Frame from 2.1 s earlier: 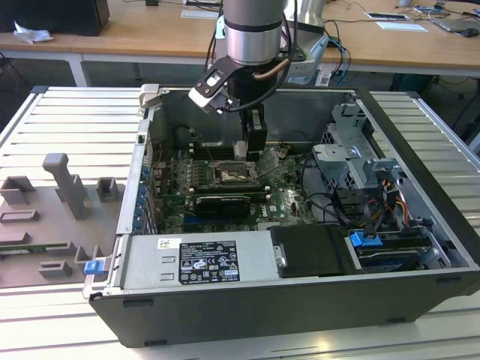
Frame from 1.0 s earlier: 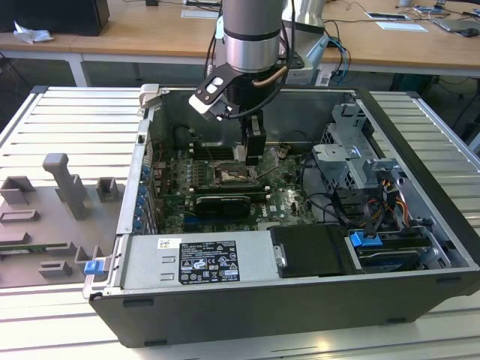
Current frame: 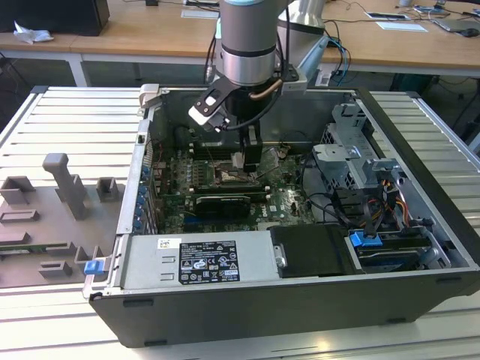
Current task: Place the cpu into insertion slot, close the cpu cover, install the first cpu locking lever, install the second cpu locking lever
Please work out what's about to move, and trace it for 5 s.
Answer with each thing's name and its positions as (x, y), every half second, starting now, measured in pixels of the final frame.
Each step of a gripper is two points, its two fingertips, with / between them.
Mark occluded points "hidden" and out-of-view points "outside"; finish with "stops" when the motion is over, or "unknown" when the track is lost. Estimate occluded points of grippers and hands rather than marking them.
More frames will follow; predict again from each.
silver CPU chip: (243, 161) (241, 161) (240, 162) (238, 163) (237, 163) (237, 164) stops
gripper: (250, 173)/(247, 157) (248, 172)/(245, 156) (246, 173)/(243, 157) (243, 174)/(240, 158) (242, 174)/(239, 158) (241, 174)/(238, 159) (241, 175)/(238, 159) (240, 176)/(237, 160) stops

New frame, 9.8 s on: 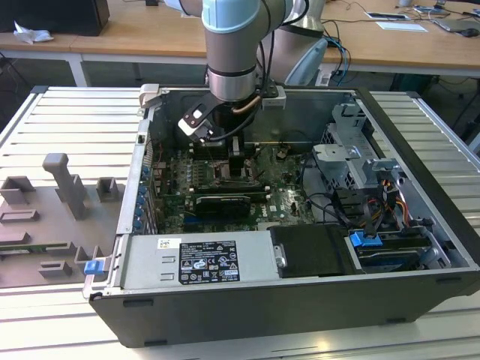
gripper: (237, 179)/(235, 165) (236, 175)/(235, 169) (236, 171)/(236, 171) (236, 171)/(236, 170) (236, 170)/(236, 170) (237, 170)/(237, 170) (237, 170)/(237, 169) (237, 169)/(237, 169) stops

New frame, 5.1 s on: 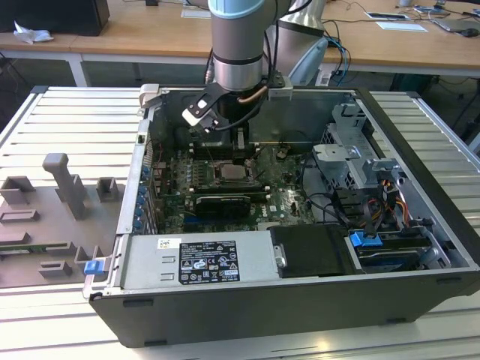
gripper: (240, 166)/(240, 166) (240, 165)/(240, 165) (240, 158)/(240, 158) (242, 157)/(242, 157) (246, 157)/(246, 157) (247, 156)/(247, 156) (248, 156)/(248, 156) (252, 156)/(252, 156) (253, 155)/(253, 154) (258, 154)/(258, 154) (260, 152)/(260, 152)

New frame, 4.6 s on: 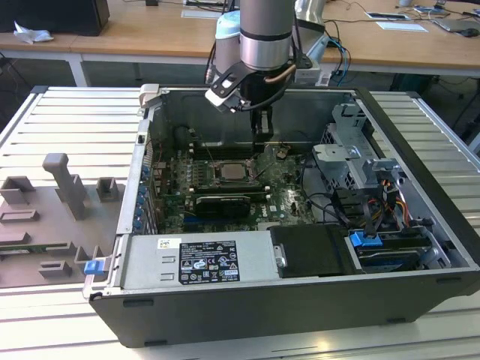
gripper: (258, 154)/(258, 154) (260, 152)/(260, 152) (264, 152)/(264, 151) (268, 152)/(268, 151) (272, 151)/(272, 151) (276, 150)/(276, 150) (278, 151)/(278, 150) (280, 152)/(280, 152) (280, 155)/(280, 154) stops

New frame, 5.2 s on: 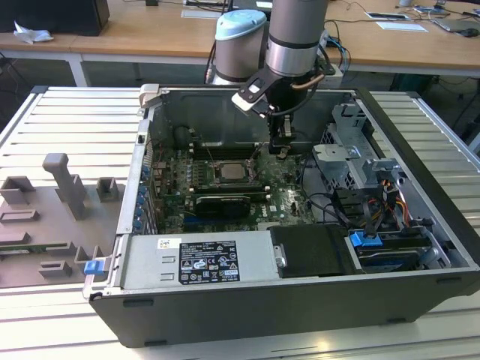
gripper: (275, 155)/(275, 155) (273, 155)/(273, 155) (272, 155)/(272, 155) (271, 155)/(271, 155) (270, 155)/(270, 155) (269, 155)/(269, 155) (268, 155)/(268, 155) (267, 155)/(267, 155) (266, 155)/(266, 155) stops

